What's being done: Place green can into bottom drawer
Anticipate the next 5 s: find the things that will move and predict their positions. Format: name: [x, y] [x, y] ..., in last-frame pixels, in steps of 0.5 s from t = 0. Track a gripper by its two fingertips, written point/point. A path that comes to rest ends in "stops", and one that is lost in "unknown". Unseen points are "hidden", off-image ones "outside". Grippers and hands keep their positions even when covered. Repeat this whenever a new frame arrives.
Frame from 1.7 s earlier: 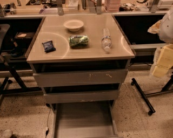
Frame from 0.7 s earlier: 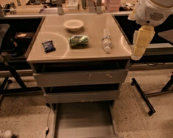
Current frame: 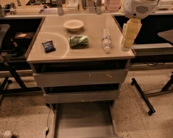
robot gripper: [125, 49]/[119, 12] [113, 47]/[109, 12] [100, 42]/[96, 10] [90, 38]/[86, 10] [87, 40]/[83, 12] [84, 45]/[80, 19] [82, 49]/[79, 25] [81, 51]/[79, 30] [80, 48]/[78, 34] [80, 46]/[79, 36] [82, 46]/[81, 36]

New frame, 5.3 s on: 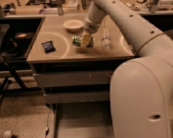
green can: [83, 41] [85, 48] [85, 49] [86, 51] [88, 61] [90, 69] [91, 72] [92, 91] [91, 101] [88, 108] [86, 112]
robot gripper: [83, 46]/[83, 36] [84, 53]/[85, 43] [85, 55]/[85, 45] [85, 57]/[86, 47] [87, 67]/[88, 56] [89, 76]/[90, 64] [89, 79]/[91, 67] [91, 96]/[93, 86] [89, 106]/[91, 97] [85, 112]/[88, 104] [83, 116]/[86, 109]

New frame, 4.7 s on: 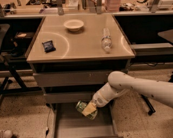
green can: [86, 110] [85, 114] [84, 118] [83, 120] [83, 122] [83, 123] [84, 121] [83, 121] [81, 122] [79, 122] [79, 123]
robot gripper: [84, 114]/[87, 107] [83, 117]/[86, 111] [81, 121]/[84, 115] [80, 123]/[83, 118] [81, 124]/[83, 120] [80, 125]/[83, 121] [81, 122]/[83, 120] [80, 122]/[82, 120] [78, 122]/[80, 121] [76, 122]/[78, 122] [76, 122]/[78, 123]

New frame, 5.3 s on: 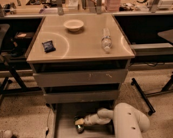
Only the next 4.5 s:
green can: [79, 124] [79, 124] [79, 124] [75, 127] [72, 129] stops
robot gripper: [75, 123]/[78, 124] [75, 123]/[77, 124] [75, 123]/[77, 125] [74, 122]/[77, 125] [73, 121]/[77, 126] [73, 121]/[77, 126] [73, 121]/[77, 126] [77, 114]/[80, 118] [82, 108]/[85, 111] [87, 109]/[89, 112]

